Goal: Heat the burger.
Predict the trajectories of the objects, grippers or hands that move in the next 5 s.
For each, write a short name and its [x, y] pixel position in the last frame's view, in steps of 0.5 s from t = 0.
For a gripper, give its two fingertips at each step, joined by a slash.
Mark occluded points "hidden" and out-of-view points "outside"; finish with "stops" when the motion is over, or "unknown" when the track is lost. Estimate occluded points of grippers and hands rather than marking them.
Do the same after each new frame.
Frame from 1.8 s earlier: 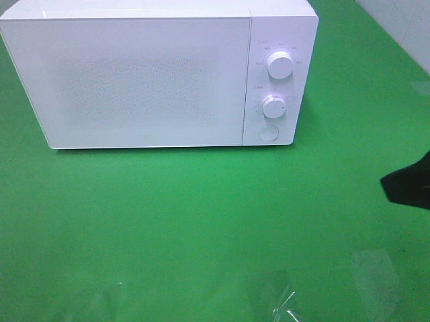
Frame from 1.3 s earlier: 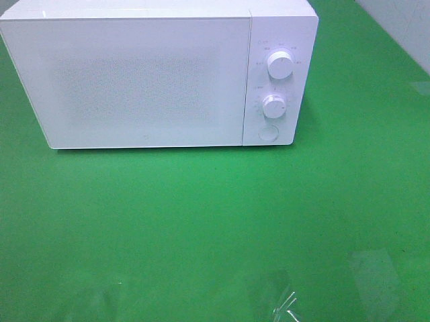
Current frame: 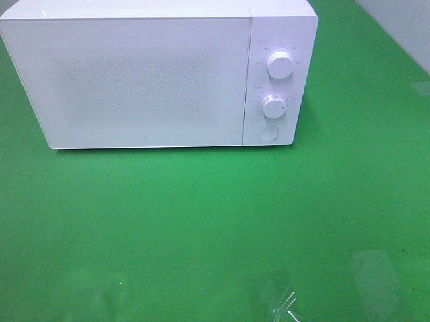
black robot gripper: outside outside outside outside outside [380, 102]/[386, 101] [349, 116]/[354, 114] [293, 117]/[298, 116] [291, 106]/[295, 107] [287, 121]/[289, 124] [280, 143]/[280, 147]

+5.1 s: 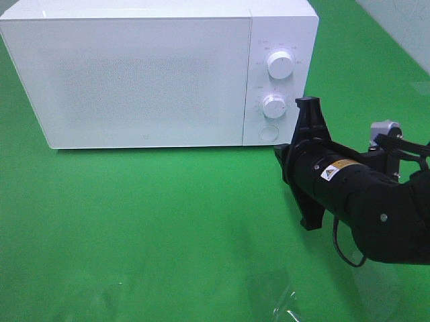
white microwave door: [133, 83] [133, 83] [133, 83] [133, 83] [133, 83] [133, 83] [127, 95] [107, 124] [68, 151] [56, 157] [56, 157]
black robot gripper: [278, 147]/[278, 152] [274, 140]/[274, 145] [269, 133]/[269, 138] [268, 130]/[268, 135] [268, 130]/[268, 135] [266, 130]/[266, 134] [265, 130]/[265, 135] [265, 131]/[265, 135] [265, 130]/[265, 135] [268, 131]/[269, 135] [270, 144]/[272, 149]

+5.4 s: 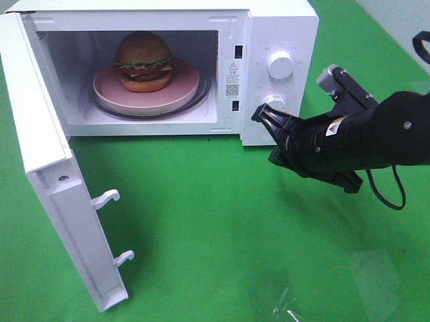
black robot gripper: [272, 155]/[274, 159] [281, 195]/[285, 198] [306, 210]/[310, 213] [305, 195]/[307, 199] [295, 191]/[292, 174] [269, 184]/[265, 141] [239, 165]/[234, 115] [212, 143]/[206, 97] [190, 132]/[185, 87] [175, 128]/[170, 83] [168, 127]/[163, 84]

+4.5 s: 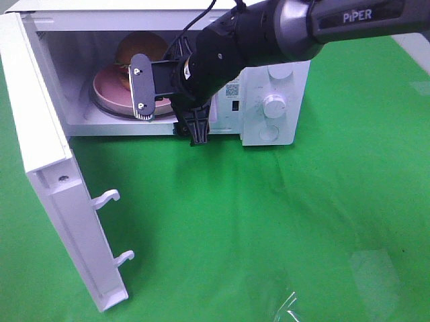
pink plate: [146, 85] [146, 85] [146, 85] [147, 85] [152, 86] [159, 93] [159, 104] [160, 116] [163, 127] [179, 138] [217, 145]
burger: [144, 62] [144, 62] [144, 62] [146, 62] [153, 64] [160, 69] [156, 77] [154, 89] [154, 99] [167, 107] [206, 110]
black robot gripper: [175, 128]/[170, 83] [168, 127]/[163, 84] [162, 127]/[158, 86] [160, 120]/[158, 94] [165, 110]/[164, 103] [173, 114]/[171, 108] [178, 124]/[176, 118] [187, 134]/[185, 128] [197, 144]/[195, 138] [221, 155]/[219, 149] [267, 163]/[265, 156]

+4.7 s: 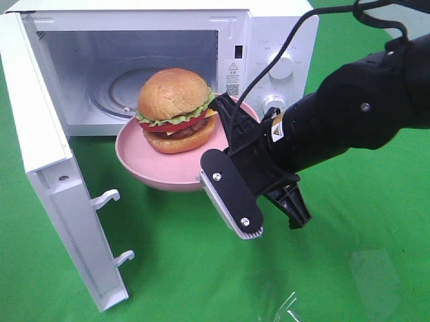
pink plate: [189, 143] [236, 146] [282, 149] [352, 141] [410, 136] [429, 132] [429, 125] hidden hidden hidden hidden
burger: [176, 111] [226, 110] [276, 108] [348, 99] [408, 101] [429, 107] hidden hidden hidden hidden hidden
black robot gripper: [235, 160]/[233, 154] [288, 165]/[286, 158] [342, 170]/[340, 162] [391, 164]/[389, 156] outside outside outside outside outside outside outside

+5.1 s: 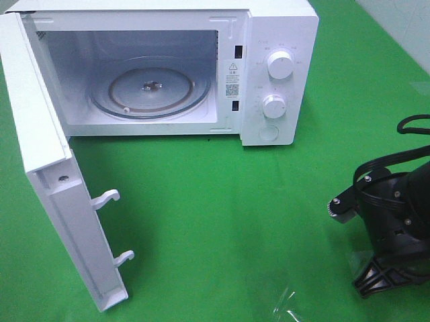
black robot gripper: outside outside [404, 259]/[412, 248] [394, 259]/[411, 242] [406, 276]/[423, 258] outside outside outside outside outside outside

